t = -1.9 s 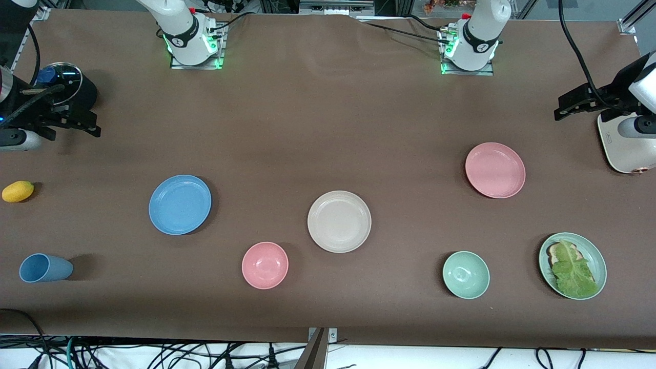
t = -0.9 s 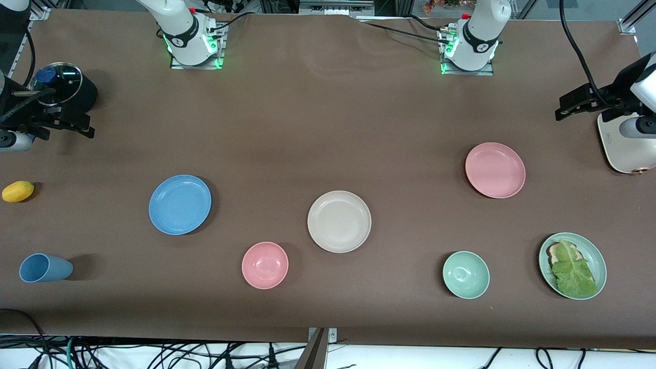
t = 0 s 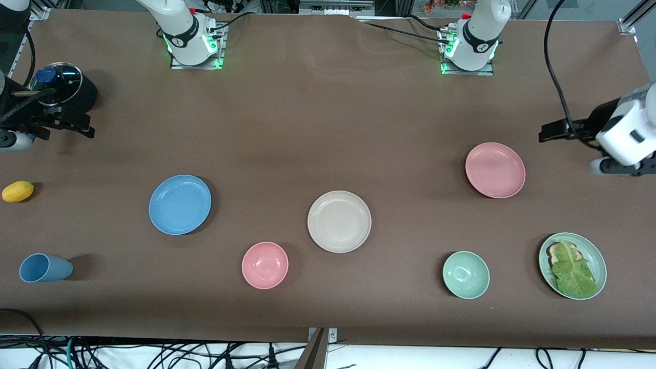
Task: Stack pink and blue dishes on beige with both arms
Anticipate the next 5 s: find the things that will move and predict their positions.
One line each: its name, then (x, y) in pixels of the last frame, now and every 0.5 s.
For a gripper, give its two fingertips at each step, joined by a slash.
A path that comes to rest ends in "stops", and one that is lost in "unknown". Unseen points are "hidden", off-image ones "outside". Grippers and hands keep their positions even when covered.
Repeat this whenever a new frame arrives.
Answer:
pink plate: (495, 170) (495, 170) (495, 170) (495, 170) (495, 170) (495, 170) (495, 170) (495, 170) (490, 173) (479, 178) (467, 183)
robot's left gripper: (543, 136)/(582, 136) (518, 163)/(554, 163) (492, 184)/(525, 185) (507, 188)/(535, 190) (513, 181)/(535, 187) (511, 173)/(531, 181) (514, 167)/(533, 175) (509, 164)/(526, 169) (511, 167)/(518, 169) (514, 169)/(515, 169) (510, 181)/(511, 182)

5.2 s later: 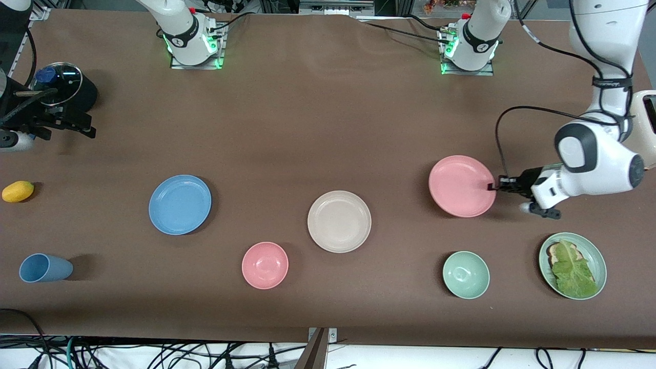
pink plate: (462, 186) (408, 199) (364, 211) (344, 223) (338, 225) stops
robot's left gripper: (490, 187)/(491, 188) (435, 197)/(437, 197) (389, 199)/(390, 198) (365, 208)/(367, 208) (362, 211)/(363, 210) (361, 211)/(363, 210) (363, 205)/(365, 205) (363, 210)/(379, 206) (374, 199)/(401, 193) (414, 175)/(447, 173) (482, 168)/(516, 167)
robot's right gripper: (51, 136)/(92, 135) (51, 136)/(92, 135) (51, 136)/(92, 135) (50, 137)/(91, 136) (47, 139)/(87, 139) (54, 145)/(93, 144) (63, 150)/(102, 149) (81, 168)/(117, 167) (104, 192)/(137, 191) (122, 201)/(151, 201) (132, 198)/(159, 198)

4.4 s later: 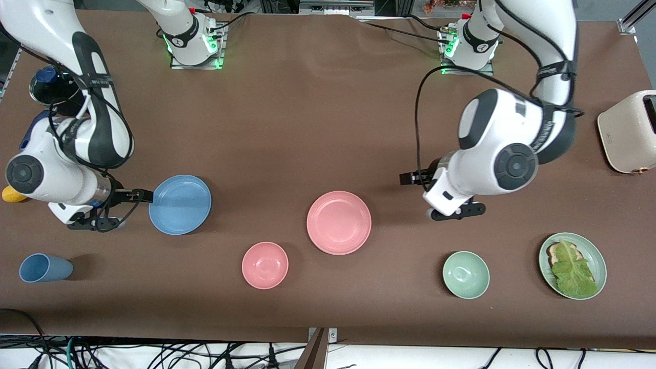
blue plate: (180, 204) (180, 204) (180, 204) (180, 204) (180, 199) (183, 205) (210, 200) (262, 198) (317, 204) (337, 214) (338, 218)
robot's left gripper: (406, 178)/(438, 175) (471, 168)/(505, 168) (531, 159)/(568, 155) (553, 132)/(594, 130) (580, 116)/(621, 112) (582, 90)/(626, 93) (565, 78)/(609, 82) (561, 76)/(605, 80) (556, 97)/(598, 100) (547, 108)/(589, 111) (551, 107)/(594, 110)
robot's right gripper: (120, 200)/(149, 200) (131, 199)/(158, 199) (138, 198)/(157, 198) (144, 199)/(154, 199) (149, 199)/(150, 199) (148, 205)/(150, 205) (149, 206)/(150, 205) (224, 193)/(225, 193) (287, 199)/(288, 199) (305, 206)/(306, 206) (305, 209)/(307, 210)

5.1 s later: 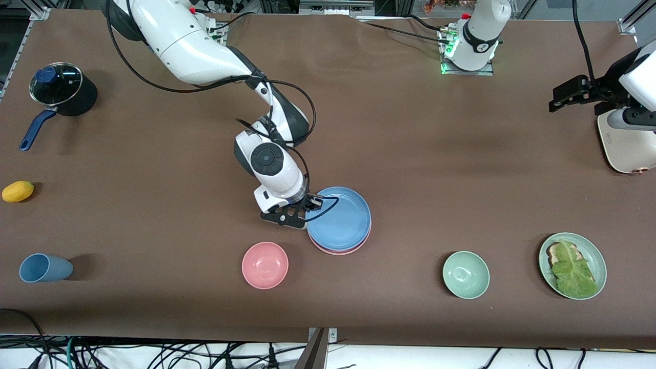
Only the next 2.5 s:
robot's right gripper: (306, 209)/(307, 210) (300, 209)/(312, 212) (272, 213)/(294, 219) (184, 208)/(218, 211) (110, 154)/(150, 153) (86, 124)/(127, 122)

